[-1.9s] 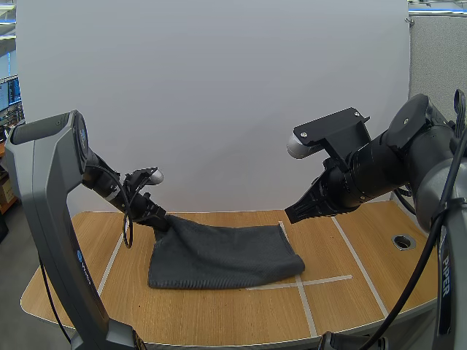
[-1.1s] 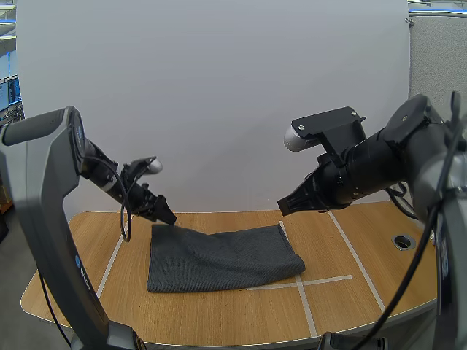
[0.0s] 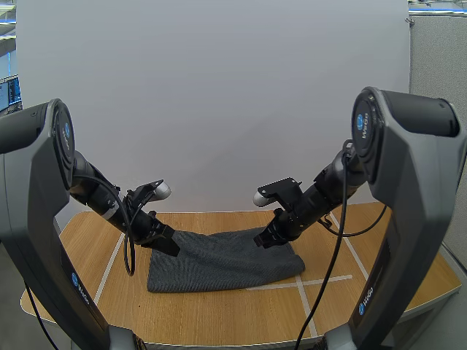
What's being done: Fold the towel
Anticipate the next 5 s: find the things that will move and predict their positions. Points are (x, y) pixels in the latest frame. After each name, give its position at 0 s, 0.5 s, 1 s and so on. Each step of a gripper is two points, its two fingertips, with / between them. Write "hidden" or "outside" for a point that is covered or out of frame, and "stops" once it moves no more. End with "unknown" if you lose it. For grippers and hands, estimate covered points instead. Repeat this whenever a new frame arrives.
left gripper: (173, 232)/(177, 254) (174, 240)/(177, 261) (174, 248)/(177, 268) (175, 255)/(177, 275) (173, 256)/(175, 275) (171, 257)/(172, 276) (171, 257)/(172, 276) (170, 248)/(170, 263) (168, 221)/(166, 230) (169, 200)/(166, 208) (170, 191)/(167, 200)
right gripper: (256, 240)/(265, 246) (260, 239)/(271, 245) (264, 237)/(276, 243) (268, 234)/(281, 239) (265, 240)/(270, 251) (269, 261)/(277, 272) (274, 265)/(284, 274) (279, 250)/(286, 257) (281, 222)/(290, 228) (279, 218)/(284, 230) (278, 223)/(277, 239)

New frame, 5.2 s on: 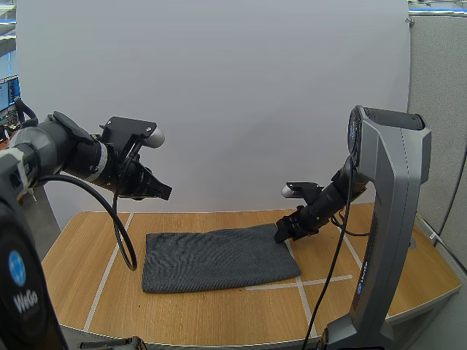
dark gray towel: (217, 260) (217, 260) (217, 260) (211, 257) (205, 255) (188, 255) (162, 254) (155, 255) (152, 257) stops
left gripper: (171, 189)/(168, 198) (173, 184)/(169, 195) (173, 184)/(169, 195) (171, 183)/(168, 194) (170, 181)/(167, 194) (164, 181)/(161, 195) (158, 180)/(155, 195) (158, 176)/(155, 192) (159, 177)/(155, 194) (159, 177)/(155, 195) (166, 188)/(160, 203)
right gripper: (277, 225)/(277, 241) (274, 227)/(270, 245) (274, 229)/(273, 249) (249, 227)/(250, 242) (224, 225)/(226, 235) (195, 226)/(198, 235) (161, 227)/(164, 238) (139, 230)/(143, 242) (130, 231)/(134, 246) (147, 210)/(146, 229) (181, 206)/(180, 224)

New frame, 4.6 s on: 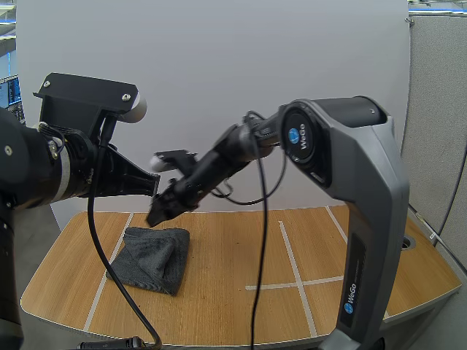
left gripper: (159, 177)/(155, 195) (167, 191)/(162, 205) (175, 205)/(168, 216) (183, 219)/(173, 226) (188, 229)/(176, 238) (179, 238)/(163, 250) (144, 259)/(127, 271) (139, 272)/(120, 282) (140, 269)/(123, 276) (141, 265)/(125, 269) (139, 272)/(124, 275)
right gripper: (151, 205)/(149, 224) (189, 206)/(188, 225) (227, 208)/(227, 225) (258, 209)/(258, 226) stops

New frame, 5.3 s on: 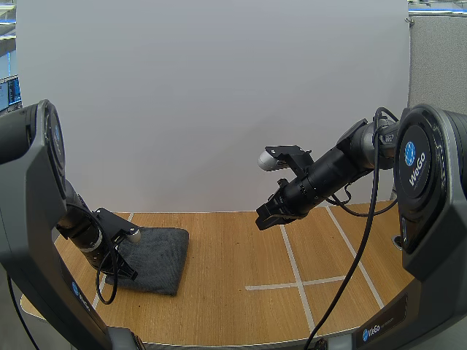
dark gray towel: (148, 260) (148, 260) (148, 260) (148, 260) (148, 260) (147, 260) (145, 260) (147, 261) (189, 259) (226, 256) (226, 257)
left gripper: (136, 276)/(121, 279) (136, 270)/(122, 273) (141, 227)/(132, 236) (145, 194)/(139, 208) (142, 199)/(137, 215) (140, 205)/(135, 221) (140, 204)/(135, 221) (140, 204)/(135, 220) (142, 199)/(137, 216) (144, 194)/(139, 211) (143, 192)/(139, 209)
right gripper: (258, 210)/(259, 227) (250, 201)/(248, 222) (215, 218)/(212, 238) (186, 233)/(182, 251) (179, 234)/(178, 252) (171, 236)/(174, 254) (169, 240)/(173, 258) (172, 244)/(178, 262) (217, 237)/(218, 256) (256, 225)/(253, 244) (254, 203)/(254, 221)

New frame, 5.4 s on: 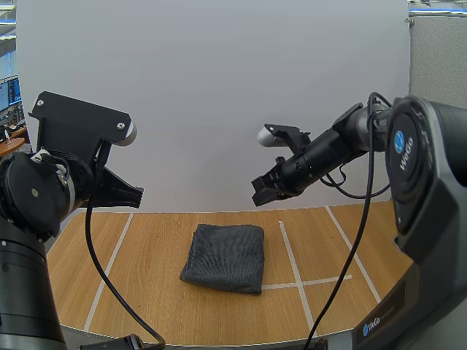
left gripper: (142, 190)/(139, 207) (148, 191)/(143, 209) (161, 197)/(153, 218) (164, 211)/(157, 231) (161, 229)/(156, 246) (170, 244)/(166, 256) (184, 257)/(179, 270) (192, 254)/(187, 268) (196, 252)/(196, 268) (199, 260)/(203, 277) (198, 270)/(198, 287)
right gripper: (253, 184)/(255, 203) (257, 169)/(265, 183) (260, 174)/(279, 187) (259, 200)/(279, 212) (258, 228)/(265, 239) (255, 235)/(260, 246) (251, 236)/(256, 247) (243, 246)/(252, 261) (238, 256)/(250, 273) (238, 261)/(249, 277) (239, 262)/(251, 279)

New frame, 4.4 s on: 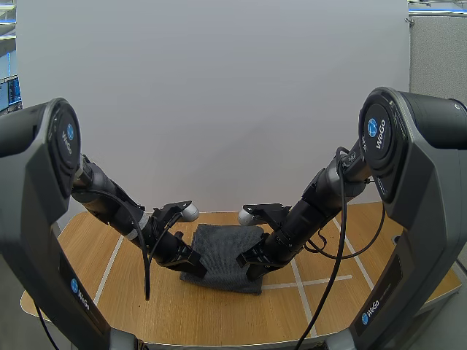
left gripper: (199, 257)/(204, 275) (198, 271)/(198, 287) (197, 268)/(198, 286) (192, 226)/(188, 235) (201, 226)/(196, 236) (210, 227)/(205, 237) (214, 226)/(208, 238) (205, 225)/(200, 239) (201, 209)/(200, 224) (192, 206)/(198, 219) (179, 238)/(193, 242)
right gripper: (238, 260)/(249, 277) (239, 262)/(251, 279) (239, 264)/(251, 282) (239, 236)/(255, 245) (241, 234)/(256, 244) (242, 231)/(258, 244) (242, 227)/(258, 241) (240, 224)/(255, 237) (247, 206)/(261, 220) (257, 187)/(270, 201) (261, 179)/(273, 194)

